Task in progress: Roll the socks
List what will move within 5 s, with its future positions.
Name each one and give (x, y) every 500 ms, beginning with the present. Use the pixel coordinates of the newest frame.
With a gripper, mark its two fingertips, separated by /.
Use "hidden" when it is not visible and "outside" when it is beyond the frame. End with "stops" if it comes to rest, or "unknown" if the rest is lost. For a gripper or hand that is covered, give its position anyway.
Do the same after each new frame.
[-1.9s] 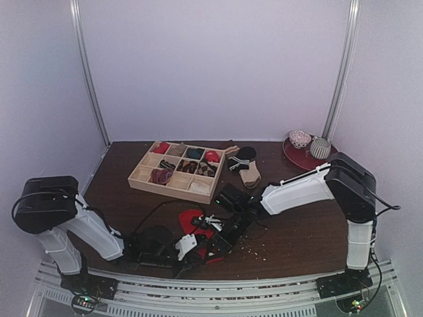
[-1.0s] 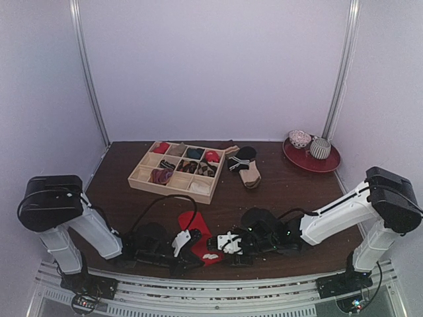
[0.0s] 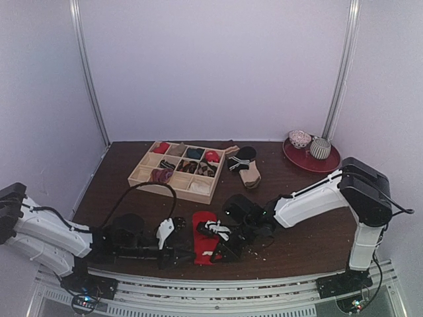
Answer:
left gripper: (196, 257)/(194, 252) (204, 267)/(197, 258) (206, 264)/(203, 259) (206, 263)/(204, 260) (204, 265)/(202, 262) (202, 266)/(200, 262) (194, 259)/(193, 254) (197, 262)/(194, 255) (204, 264)/(200, 257) (206, 261)/(203, 256) (209, 259)/(207, 256)
right gripper: (211, 260)/(213, 262) (206, 260)/(209, 262) (216, 256)/(221, 259) (217, 257)/(221, 265) (211, 261)/(214, 270) (207, 262)/(210, 267) (207, 257)/(210, 260) (213, 258)/(215, 260) (216, 259)/(218, 263) stops

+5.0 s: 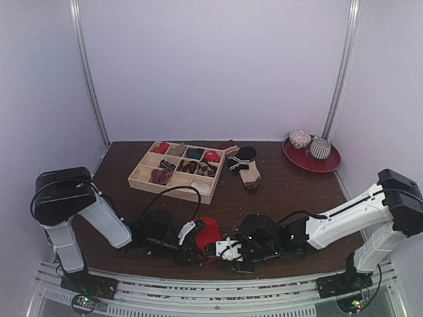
red sock: (208, 240) (204, 241) (200, 242) (198, 243) (201, 244) (202, 244) (203, 242) (204, 242) (204, 243) (203, 244) (199, 244)
left gripper: (208, 259)/(206, 256) (199, 260)/(198, 255) (190, 260)/(189, 254) (184, 268)/(183, 261) (196, 270)/(190, 263) (202, 266)/(198, 261) (201, 263)/(199, 260) (202, 263)/(200, 260) (201, 263)/(199, 260) (200, 264)/(198, 262) (199, 265)/(197, 263)
right gripper: (213, 257)/(219, 266) (210, 259)/(214, 266) (206, 261)/(209, 265) (204, 263)/(206, 266) (207, 263)/(209, 265) (214, 259)/(218, 262) (232, 209)/(252, 223) (263, 200)/(274, 223) (230, 236)/(235, 261) (209, 259)/(213, 275) (205, 262)/(209, 268)

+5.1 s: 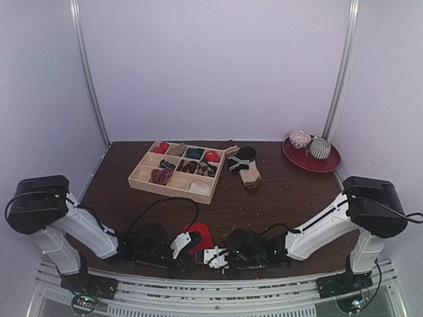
red sock: (198, 244) (202, 238) (203, 247) (207, 248) (209, 246) (209, 248) (209, 250) (210, 246) (213, 243) stops
left gripper: (198, 265)/(196, 263) (192, 254)/(190, 250) (194, 267)/(188, 259) (204, 263)/(200, 258) (205, 263)/(203, 260) (204, 266)/(201, 263) (202, 267)/(200, 265) (199, 263)/(197, 258) (196, 259)/(194, 252) (205, 261)/(198, 253) (210, 260)/(205, 255)
right gripper: (204, 262)/(208, 267) (204, 252)/(208, 255) (206, 259)/(208, 261) (209, 261)/(211, 263) (220, 254)/(227, 259) (217, 259)/(222, 268) (212, 265)/(216, 273) (212, 261)/(215, 264) (214, 257)/(216, 259) (214, 258)/(217, 260) (217, 258)/(221, 261)

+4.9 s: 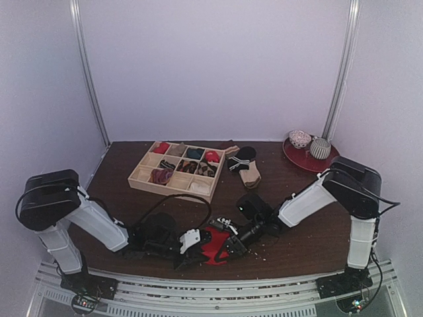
red sock: (214, 246) (221, 250) (223, 250) (223, 250) (218, 248) (214, 247) (215, 248) (220, 248) stops
left gripper: (210, 260)/(204, 255) (215, 262)/(213, 259) (216, 263)/(214, 261) (215, 264)/(213, 261) (208, 260)/(208, 256) (205, 263)/(200, 255) (210, 259)/(204, 252) (215, 258)/(212, 255) (217, 260)/(215, 257) (216, 261)/(215, 258) (212, 260)/(211, 256)
right gripper: (215, 259)/(218, 262) (233, 250)/(247, 257) (230, 261)/(238, 271) (225, 265)/(231, 273) (221, 260)/(224, 263) (217, 258)/(220, 260) (217, 258)/(220, 260) (230, 251)/(234, 256) (231, 258)/(236, 267) (225, 262)/(231, 272) (222, 261)/(226, 267)

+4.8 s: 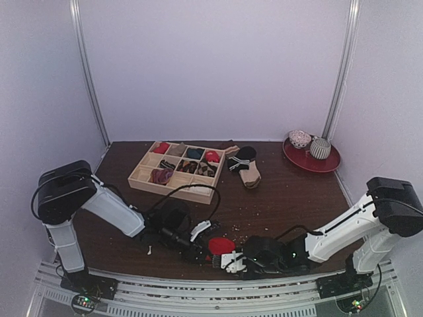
red sock: (221, 251) (218, 247) (214, 248) (218, 248) (220, 248) (217, 249) (215, 249) (210, 252) (204, 256) stops
left gripper: (214, 261)/(213, 258) (209, 257)/(208, 252) (213, 261)/(202, 250) (217, 257)/(210, 249) (218, 255)/(214, 248) (215, 255)/(212, 250) (212, 256)/(210, 251) (207, 258)/(202, 251) (202, 264)/(191, 253) (196, 264)/(189, 255) (195, 262)/(188, 256)
right gripper: (223, 263)/(227, 271) (221, 257)/(224, 260) (218, 257)/(221, 260) (222, 257)/(224, 260) (223, 256)/(225, 260) (221, 255)/(224, 261) (219, 254)/(222, 261) (215, 257)/(218, 262) (211, 261)/(213, 263) stops

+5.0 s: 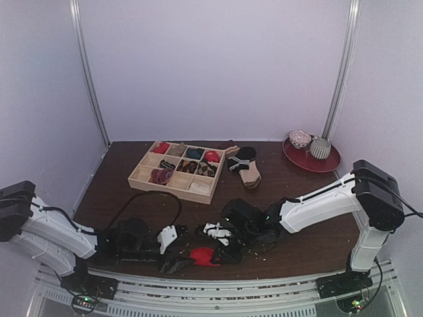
red sock: (205, 256) (204, 257) (204, 257) (206, 252) (209, 248) (210, 248) (210, 248) (212, 246) (206, 206) (200, 177) (198, 178)
left gripper: (195, 262)/(188, 256) (198, 267)/(188, 258) (200, 261)/(193, 254) (203, 254)/(200, 251) (206, 251)/(204, 248) (206, 251)/(204, 248) (206, 251)/(204, 248) (204, 249)/(203, 245) (180, 219)/(183, 211) (161, 197)/(166, 188) (157, 197)/(161, 186)
right gripper: (211, 261)/(213, 263) (210, 261)/(212, 264) (210, 262)/(212, 264) (213, 256)/(218, 260) (211, 251)/(218, 256) (210, 250)/(216, 254) (208, 249)/(213, 252) (209, 245)/(212, 249) (204, 205)/(207, 209) (198, 176)/(200, 180) (196, 177)/(199, 182)

